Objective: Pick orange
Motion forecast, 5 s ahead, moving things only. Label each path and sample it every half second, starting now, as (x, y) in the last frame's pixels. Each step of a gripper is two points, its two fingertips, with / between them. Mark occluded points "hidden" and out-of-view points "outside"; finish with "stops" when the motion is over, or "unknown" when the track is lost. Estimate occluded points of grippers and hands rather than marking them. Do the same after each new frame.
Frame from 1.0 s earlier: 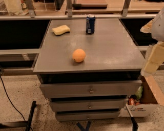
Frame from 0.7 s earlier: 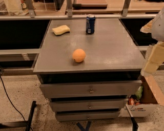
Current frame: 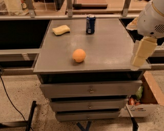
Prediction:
robot gripper: (134, 68)/(127, 28) (127, 64)/(122, 26) (122, 61)/(120, 24) (112, 59)/(113, 25) (103, 57)/(106, 26) (100, 57)/(102, 29) (96, 58)/(98, 31) (93, 59)/(93, 34) (90, 61)/(89, 37) (85, 63)/(84, 39) (81, 64)/(79, 42)

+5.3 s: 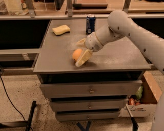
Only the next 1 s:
orange: (79, 56) (77, 53) (79, 50)
robot gripper: (77, 65)/(76, 44) (75, 61)/(73, 49) (76, 59)/(75, 47)

